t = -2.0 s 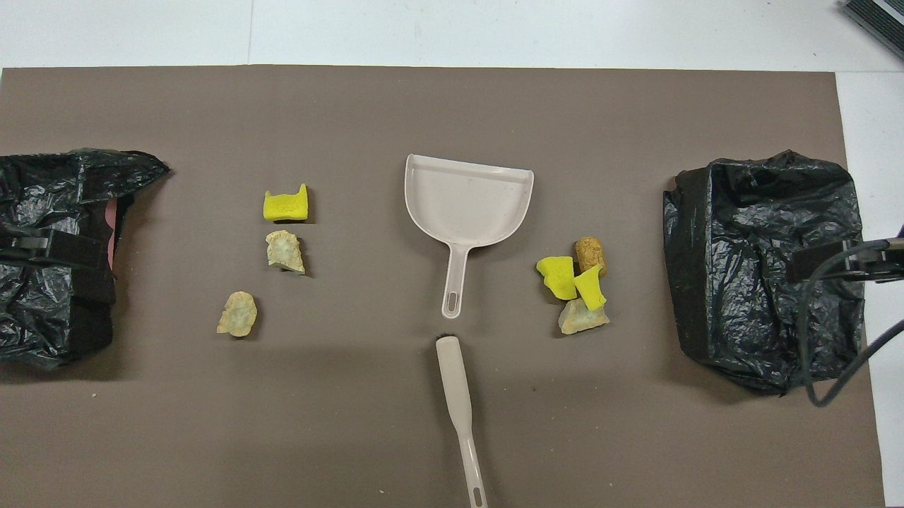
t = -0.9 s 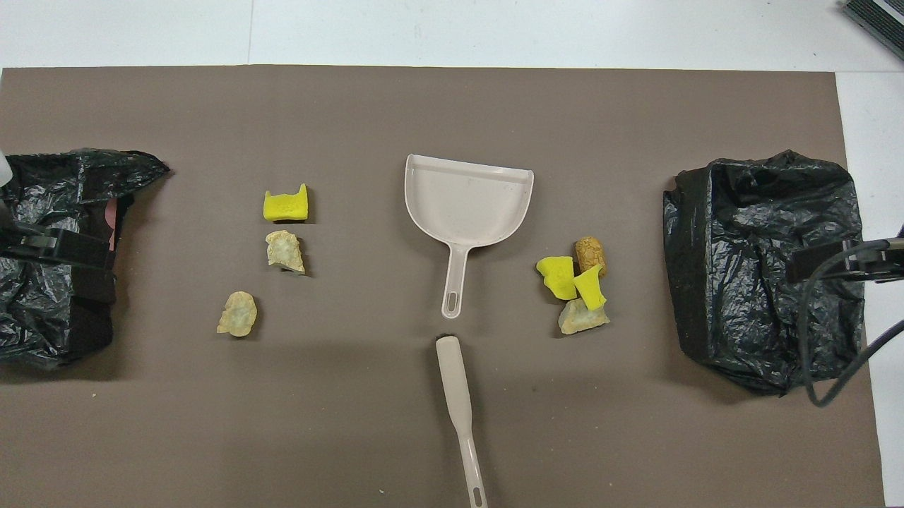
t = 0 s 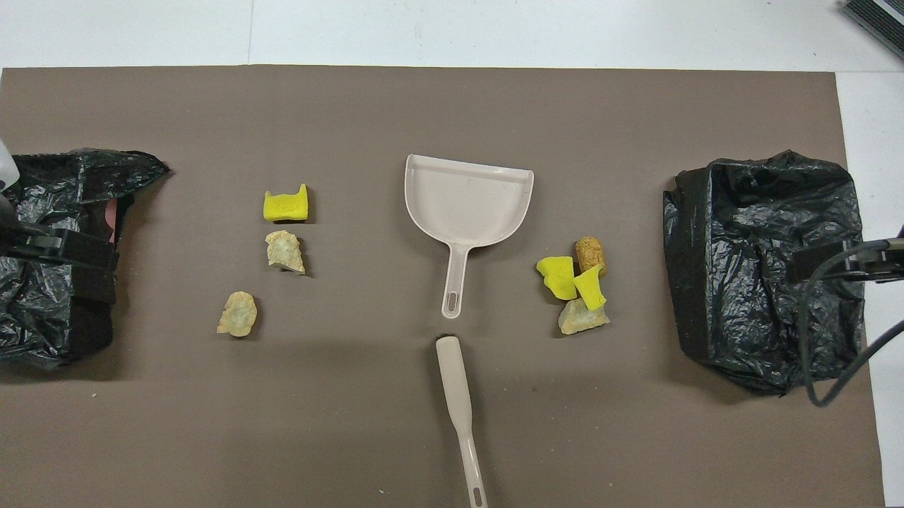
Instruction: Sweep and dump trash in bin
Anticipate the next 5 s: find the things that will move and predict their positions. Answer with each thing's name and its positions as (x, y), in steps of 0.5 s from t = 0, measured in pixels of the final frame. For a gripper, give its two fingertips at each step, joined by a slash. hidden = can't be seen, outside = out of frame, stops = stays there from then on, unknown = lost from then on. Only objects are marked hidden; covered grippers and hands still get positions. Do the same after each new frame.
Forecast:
beige hand brush: (460, 416) (460, 416) (460, 416) (460, 416) (460, 416) (460, 416) (460, 416) (454, 415) (423, 402) (317, 329) (230, 304)
robot's left gripper: (117, 264)/(41, 253) (250, 296)/(184, 282) (397, 360)/(332, 354) (472, 418)/(414, 419) (485, 432)/(433, 435) (489, 434)/(436, 438) (485, 445)/(444, 449) (470, 453)/(455, 455) (388, 400)/(373, 404) (279, 323)/(262, 324) (233, 336)/(216, 338)
robot's right gripper: (875, 272)/(793, 272) (875, 272)/(793, 272) (875, 272)/(793, 272) (874, 273)/(793, 274) (876, 292)/(795, 294) (874, 300)/(793, 302) (873, 302)/(793, 304) (874, 305)/(793, 307) (826, 309)/(744, 313) (586, 282)/(521, 274) (490, 278)/(436, 268)

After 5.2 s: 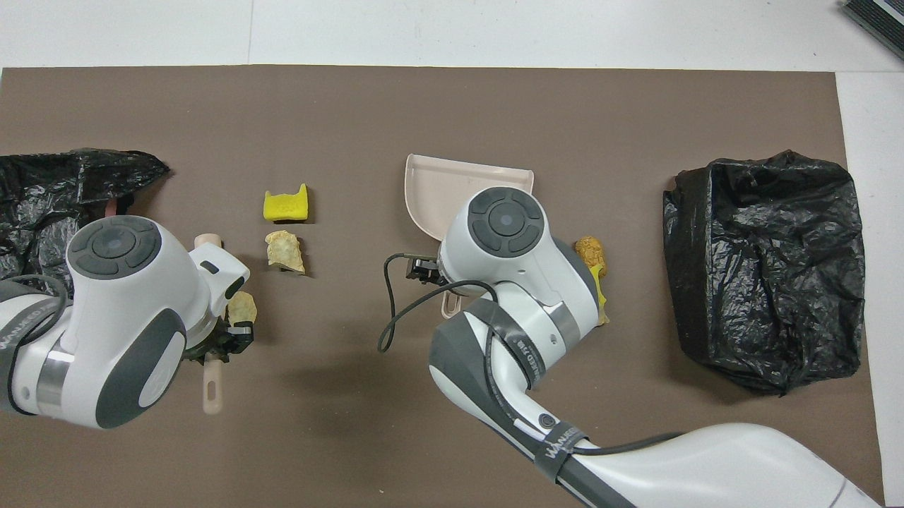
beige dustpan: (466, 213) (466, 213) (471, 211) (461, 224) (436, 266) (418, 274) (407, 275) (404, 287) (400, 301) stops
beige hand brush: (210, 319) (210, 348) (265, 322) (271, 297) (240, 251) (221, 217) (212, 199) (229, 221) (283, 279) (348, 317) (328, 317)
notched yellow sponge piece: (285, 205) (285, 205) (285, 205) (285, 205) (285, 205) (285, 205) (285, 205) (296, 210) (337, 236) (400, 280) (403, 281)
jagged cream scrap: (284, 251) (284, 251) (301, 242) (319, 236) (315, 239) (311, 241) (309, 242) (316, 249) (350, 273) hidden (404, 319)
rounded cream scrap: (237, 313) (237, 313) (293, 285) (318, 278) (318, 278) (318, 278) (318, 278) (320, 282) (328, 299) hidden (376, 341)
robot's left gripper: (220, 360)/(203, 364) (235, 376)/(219, 381) (281, 349)/(266, 351) (284, 335)/(268, 334) (238, 290)/(222, 286) (206, 236)/(191, 230) (204, 227)/(191, 220) (228, 274)/(215, 266) (285, 325)/(273, 317) (357, 363)/(345, 355) (294, 346)/(280, 340)
robot's right gripper: (476, 289)/(423, 282) (480, 288)/(430, 283) (467, 281)/(450, 279) (494, 289)/(476, 294) (517, 306)/(507, 322) (490, 305)/(480, 320) (490, 309)/(481, 324) (484, 327)/(476, 343) (485, 329)/(477, 345) stops

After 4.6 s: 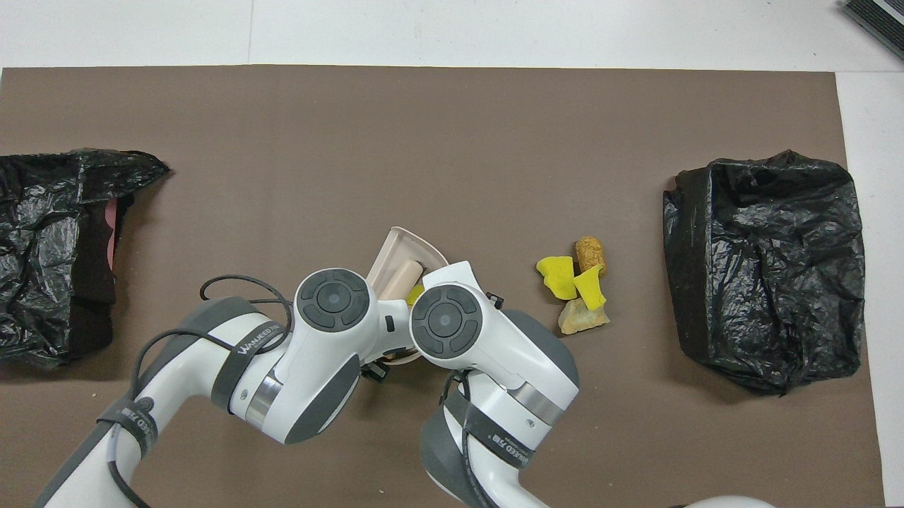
beige dustpan: (400, 301) (400, 301) (463, 280) (653, 258) (803, 266) (829, 277) (834, 279) (837, 289) (722, 294) (598, 282) (474, 228)
beige hand brush: (366, 326) (314, 313) (289, 320) (332, 378) (364, 402) (371, 405) stops
notched yellow sponge piece: (418, 292) (397, 277) (459, 252) (635, 230) (770, 239) (767, 253) (745, 247) stops
jagged cream scrap: hidden (404, 319) (470, 300) (650, 284) (796, 291) (769, 302) (744, 287) (743, 294) hidden hidden (759, 292)
rounded cream scrap: hidden (376, 341) (433, 321) (608, 305) (756, 320) (746, 333) (722, 336) (722, 336) hidden hidden (722, 336)
robot's left gripper: (345, 357)/(332, 350) (290, 346)/(275, 341) (292, 366)/(276, 363) (347, 425)/(331, 424) (379, 439)/(363, 440) (390, 407)/(336, 413) (305, 328)/(245, 328) (214, 247)/(146, 247) (126, 235)/(57, 235) (106, 250)/(31, 249) (111, 266)/(34, 263)
robot's right gripper: (485, 330)/(478, 346) (497, 331)/(489, 347) (596, 310)/(585, 328) (806, 287)/(800, 307) outside outside outside outside (900, 332)/(899, 359) (672, 357)/(653, 372) (474, 313)/(453, 313)

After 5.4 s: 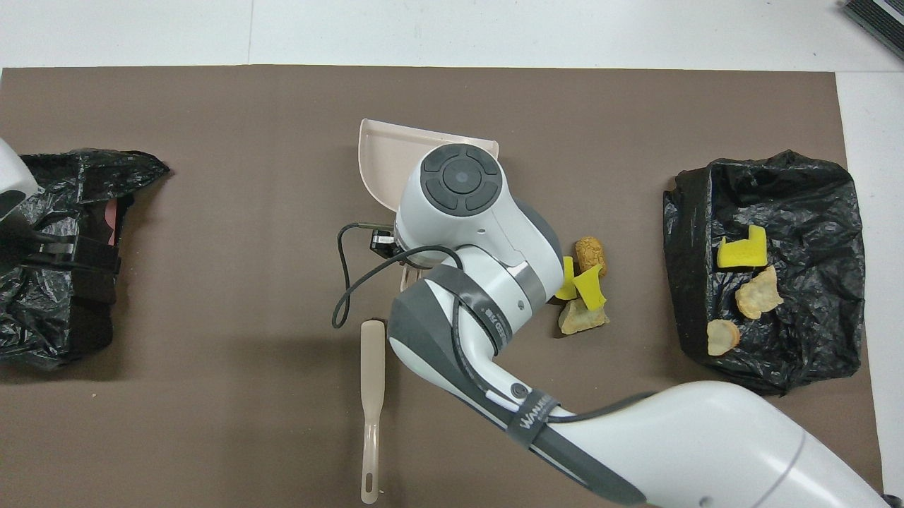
beige dustpan: (424, 183) (404, 181) (383, 186) (383, 186) (383, 186) (383, 186) (383, 186) (383, 182) (372, 168) (349, 178) (366, 241)
beige hand brush: (371, 405) (371, 405) (371, 405) (371, 405) (371, 405) (372, 405) (385, 402) (452, 384) (550, 342) (626, 307) (635, 296)
robot's left gripper: (110, 263)/(33, 259) (114, 255)/(38, 250) (121, 256)/(45, 248) (215, 247)/(150, 230) (318, 252)/(264, 227) (369, 258)/(318, 240) (403, 259)/(355, 254) (388, 256)/(370, 255) (337, 236)/(321, 228) (272, 225)/(262, 210) (254, 247)/(255, 228)
robot's right gripper: (419, 255)/(401, 252) (393, 252)/(376, 251) (398, 285)/(341, 287) (397, 402)/(339, 414) (406, 437)/(352, 448) (399, 446)/(355, 455) (392, 450)/(376, 452) (459, 439)/(443, 441) (557, 404)/(539, 405) (654, 349)/(637, 354) (661, 332)/(646, 336)

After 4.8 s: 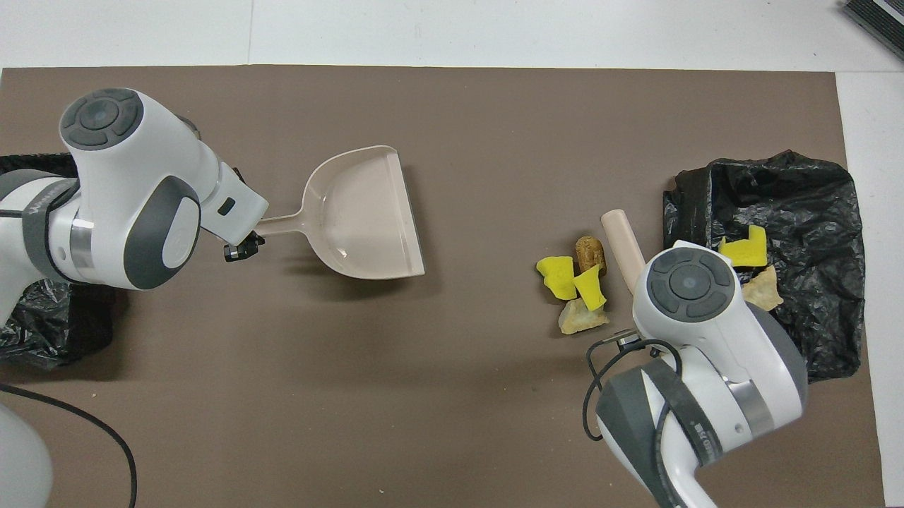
beige dustpan: (355, 214) (380, 276) (410, 314) (418, 323) (417, 322) (414, 320) (420, 330) (413, 326) (389, 302) (347, 263) (277, 238)
beige hand brush: (641, 292) (626, 300) (579, 313) (499, 339) (491, 348) (544, 381) (505, 386) (465, 377) (475, 377) (471, 402) (441, 418)
chunky yellow sponge piece: (557, 275) (557, 275) (521, 285) (440, 323) (411, 337) (408, 332) (406, 341) (395, 339) (375, 318) (331, 281) (258, 258)
small yellow sponge piece: (589, 286) (589, 286) (551, 302) (473, 336) (447, 340) (450, 329) (440, 332) (411, 311) (390, 289) (345, 248) (273, 221)
brown nugget: (589, 255) (585, 257) (544, 268) (462, 292) (413, 298) (408, 296) (410, 303) (397, 293) (375, 272) (332, 232) (261, 205)
pale wedge-shaped scrap: (582, 316) (582, 316) (557, 334) (499, 358) hidden (495, 357) (471, 354) (427, 340) (409, 322) (366, 283) (296, 259)
robot's left gripper: (257, 239)/(254, 221) (283, 273)/(285, 254) (319, 325)/(319, 306) (332, 350)/(329, 331) (332, 347)/(329, 328) (325, 339)/(324, 321) (329, 342)/(329, 324) (319, 331)/(320, 312) (303, 314)/(304, 296) (266, 271)/(267, 253) (178, 241)/(181, 221)
robot's right gripper: (668, 332)/(652, 337) (649, 338)/(633, 342) (595, 351)/(580, 354) (503, 387)/(489, 389) (499, 391)/(483, 393) (571, 444)/(554, 445) (516, 432)/(502, 435) (479, 426)/(464, 429) (499, 426)/(484, 430) (509, 467)/(491, 469) (442, 480)/(425, 481)

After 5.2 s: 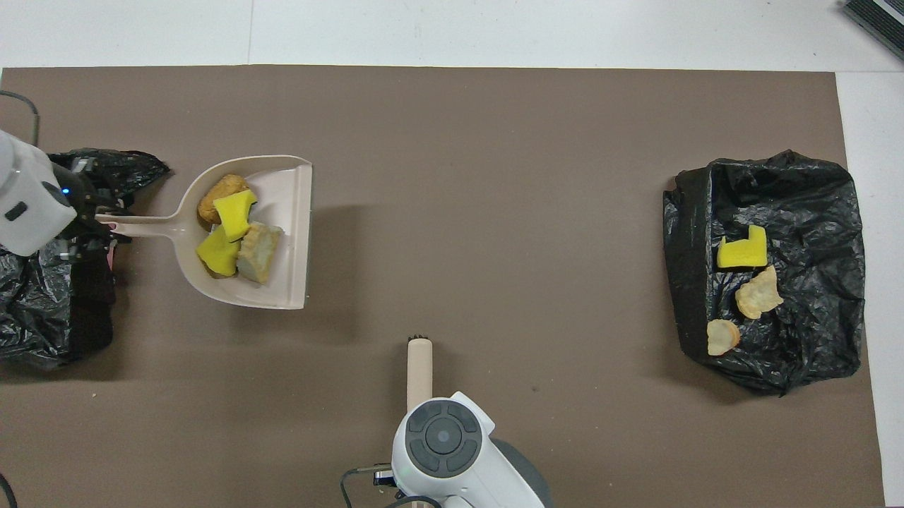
beige dustpan: (239, 231) (111, 251) (27, 267) (0, 263) hidden hidden hidden hidden (79, 227) (202, 220) (264, 220)
chunky yellow sponge piece: (218, 253) (85, 273) (8, 281) hidden hidden hidden (1, 261) (0, 262) hidden hidden hidden
small yellow sponge piece: (234, 213) (102, 232) (18, 249) (14, 264) (21, 274) (22, 277) (24, 279) (24, 279) hidden (24, 279) hidden
brown nugget: (222, 196) (90, 215) (20, 230) hidden hidden (21, 210) (21, 210) (21, 210) hidden hidden (21, 210)
pale wedge-shaped scrap: (258, 253) (128, 274) (38, 290) (39, 294) (54, 295) (54, 295) (54, 295) (54, 295) (54, 295) (54, 295) hidden
robot's left gripper: (123, 237)/(126, 216) outside outside outside outside outside outside outside outside (126, 296)/(107, 280) (269, 303)/(248, 294)
robot's right gripper: (428, 477)/(412, 478) (435, 473)/(420, 474) (473, 411)/(419, 411) (574, 313)/(515, 312) (723, 256)/(658, 254) (866, 262)/(790, 259) (898, 270)/(816, 270) (898, 270)/(816, 270) (899, 271)/(818, 270) (896, 271)/(815, 271) (892, 272)/(811, 272)

